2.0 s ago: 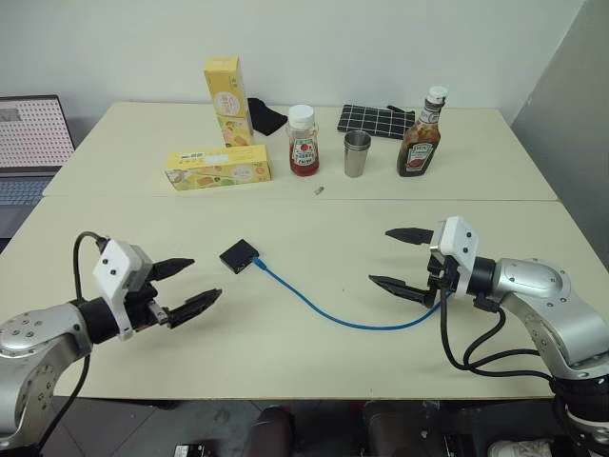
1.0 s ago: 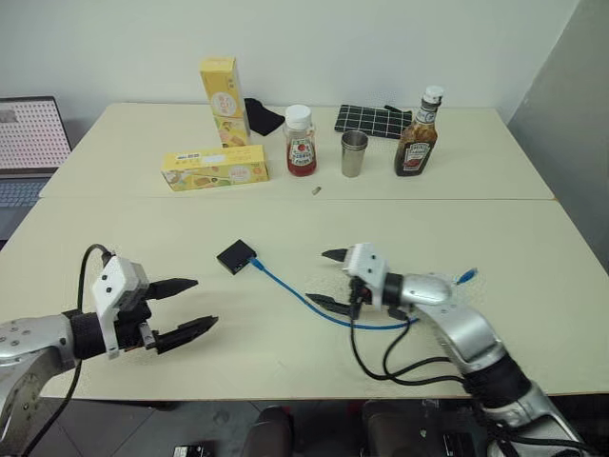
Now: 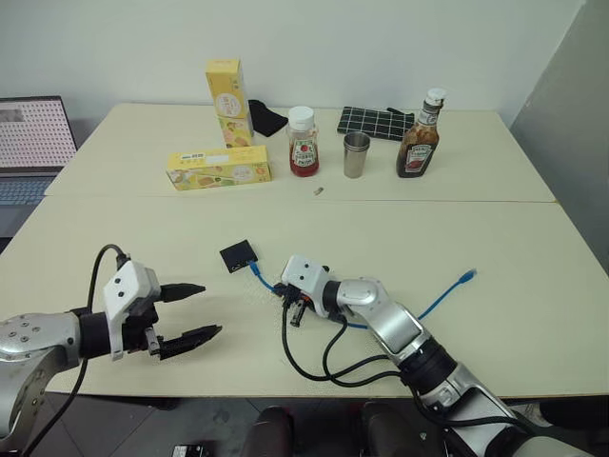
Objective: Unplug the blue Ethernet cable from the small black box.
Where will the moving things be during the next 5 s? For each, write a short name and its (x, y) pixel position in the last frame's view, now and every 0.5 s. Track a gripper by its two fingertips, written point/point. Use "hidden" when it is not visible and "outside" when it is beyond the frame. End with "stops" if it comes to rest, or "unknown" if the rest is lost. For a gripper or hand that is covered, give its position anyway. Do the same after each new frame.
small black box: (239, 256) (322, 253) (334, 256) (336, 256) (332, 259) (305, 264) (278, 269) (277, 274) (283, 279) (289, 283) (286, 284)
blue Ethernet cable: (364, 322) (451, 310) (459, 312) (461, 312) (458, 310) (436, 296) (414, 282) (412, 284) (418, 289) stops
left gripper: (206, 288)/(223, 328) (222, 290)/(236, 331) (233, 286)/(246, 327) (243, 285)/(255, 327) (247, 277)/(261, 311) (262, 274)/(271, 298) (277, 270)/(281, 285) (283, 274)/(286, 286) (289, 278)/(291, 290) (295, 281)/(296, 294) (292, 283)/(293, 296)
right gripper: (275, 286)/(271, 290) (373, 266)/(369, 269) (376, 267)/(368, 281) (361, 259)/(351, 272) (349, 257)/(345, 263) (323, 254)/(322, 262) (297, 251)/(299, 261) (296, 256)/(298, 268) (314, 250)/(316, 291) (313, 252)/(306, 285) (311, 258)/(303, 286)

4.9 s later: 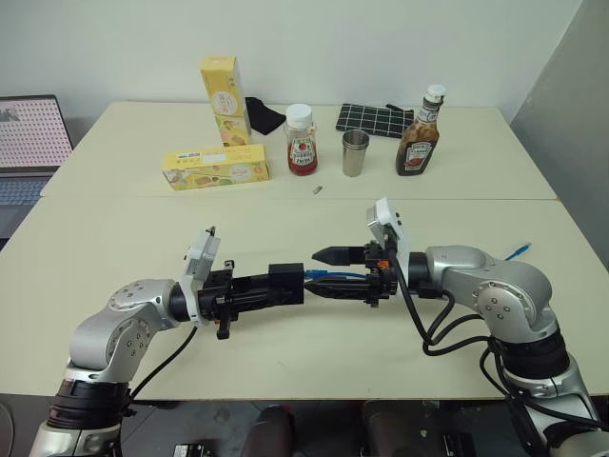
small black box: (286, 284) (285, 286) (284, 291) (279, 297) (275, 298) (263, 295) (255, 297) (248, 299) (246, 285) (230, 263) (188, 240)
blue Ethernet cable: (420, 287) (419, 288) (420, 296) (422, 304) (416, 308) (413, 309) (420, 309) (427, 309) (446, 289) (450, 286) (450, 287)
left gripper: (292, 283)/(293, 295) (291, 285)/(292, 297) (289, 290)/(289, 304) (285, 296)/(285, 308) (281, 297)/(281, 309) (268, 294)/(269, 306) (260, 296)/(262, 308) (253, 299)/(255, 310) (250, 284)/(253, 294) (233, 262)/(238, 271) (188, 238)/(194, 246)
right gripper: (311, 256)/(303, 286) (310, 266)/(304, 288) (310, 280)/(306, 289) (320, 281)/(317, 289) (321, 274)/(317, 285) (325, 268)/(321, 280) (322, 283)/(320, 293) (320, 298)/(319, 305) (364, 241)/(361, 247) (367, 220)/(358, 237) (311, 234)/(304, 259)

